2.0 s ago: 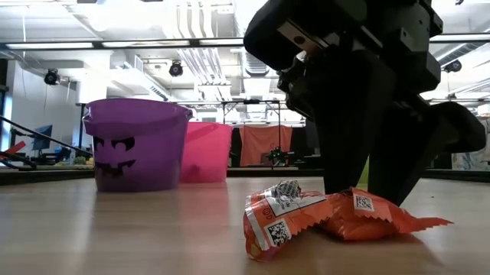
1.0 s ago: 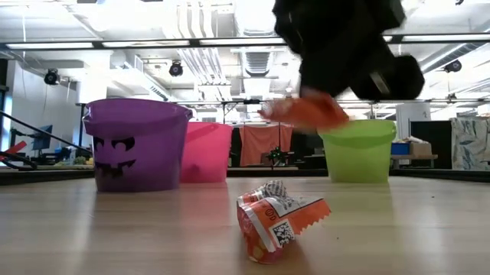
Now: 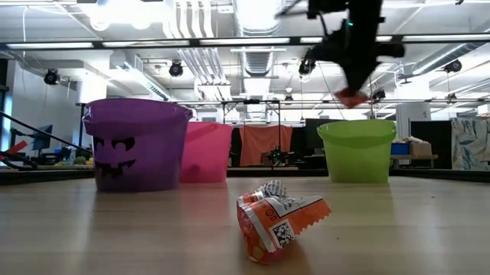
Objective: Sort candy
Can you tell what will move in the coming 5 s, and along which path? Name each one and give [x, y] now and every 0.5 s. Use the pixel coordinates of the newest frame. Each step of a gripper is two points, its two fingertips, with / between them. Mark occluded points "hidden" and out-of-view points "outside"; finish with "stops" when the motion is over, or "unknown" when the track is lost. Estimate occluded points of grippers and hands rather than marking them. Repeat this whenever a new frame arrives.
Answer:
orange candy packet: [351, 98] [361, 95] hidden hidden hidden hidden hidden hidden hidden hidden hidden
orange and white candy packet: [276, 220] [276, 220] [276, 220] [276, 220] [276, 220] [276, 220] [276, 220] [276, 220] [274, 215] [264, 196] [264, 198]
robot's left gripper: outside outside outside outside [156, 18]/[170, 3] [156, 87]/[184, 71] [189, 123]/[247, 90] [215, 152]/[280, 128] [229, 194]/[280, 181] [244, 195]/[258, 192] [260, 111]/[270, 108]
robot's right gripper: [348, 96]/[349, 95] [360, 93]/[360, 93] [351, 96]/[358, 94] [342, 71]/[352, 72] [344, 48]/[353, 53] [349, 32]/[356, 41] [349, 32]/[356, 40] [349, 32]/[356, 41] [349, 32]/[357, 40] [350, 29]/[358, 39] [355, 17]/[360, 29]

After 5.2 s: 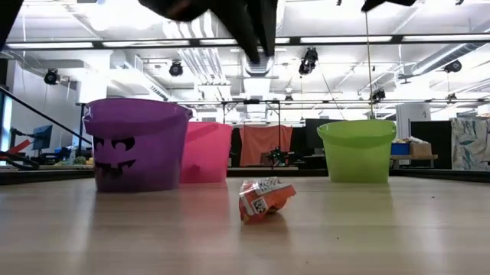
robot's left gripper: [257, 61]/[264, 58] outside outside outside outside outside outside outside outside outside outside
robot's right gripper: outside/[363, 13] outside outside outside outside [310, 46]/[327, 70] [281, 111]/[308, 129] [247, 135]/[282, 154] [234, 136]/[276, 156] [247, 161]/[285, 174] [244, 186]/[270, 195]

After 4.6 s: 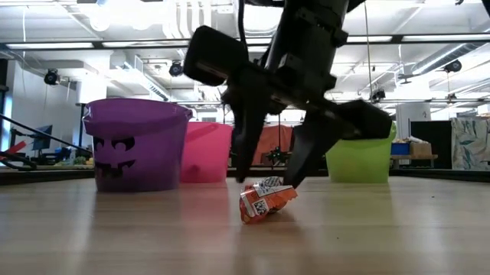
orange and white candy packet: [265, 199] [261, 199] [255, 154] [299, 131] [342, 108] hidden hidden hidden hidden hidden hidden
robot's left gripper: outside outside outside outside outside outside [191, 21]/[191, 21] outside outside outside outside
robot's right gripper: [247, 175]/[285, 187] [248, 188]/[265, 194] [244, 158]/[250, 161] [237, 75]/[239, 77] [332, 88]/[333, 88] [349, 100]/[353, 99] [321, 74]/[325, 78] [308, 0]/[307, 8] [332, 18]/[328, 25] [349, 18]/[345, 24] [360, 21]/[355, 26]

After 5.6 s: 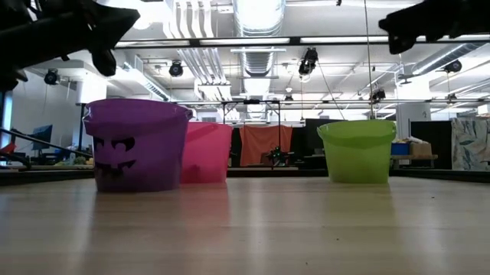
robot's left gripper: [140, 11]/[140, 11] outside outside [128, 58]/[128, 58] [129, 68]/[129, 68] [130, 70]/[130, 70] [131, 73]/[131, 73] stops
robot's right gripper: [382, 22]/[376, 26] [406, 10]/[399, 15] [398, 20]/[392, 24] [384, 38]/[379, 43] [382, 45]/[378, 50] [392, 37]/[386, 43] [396, 35]/[390, 39] stops

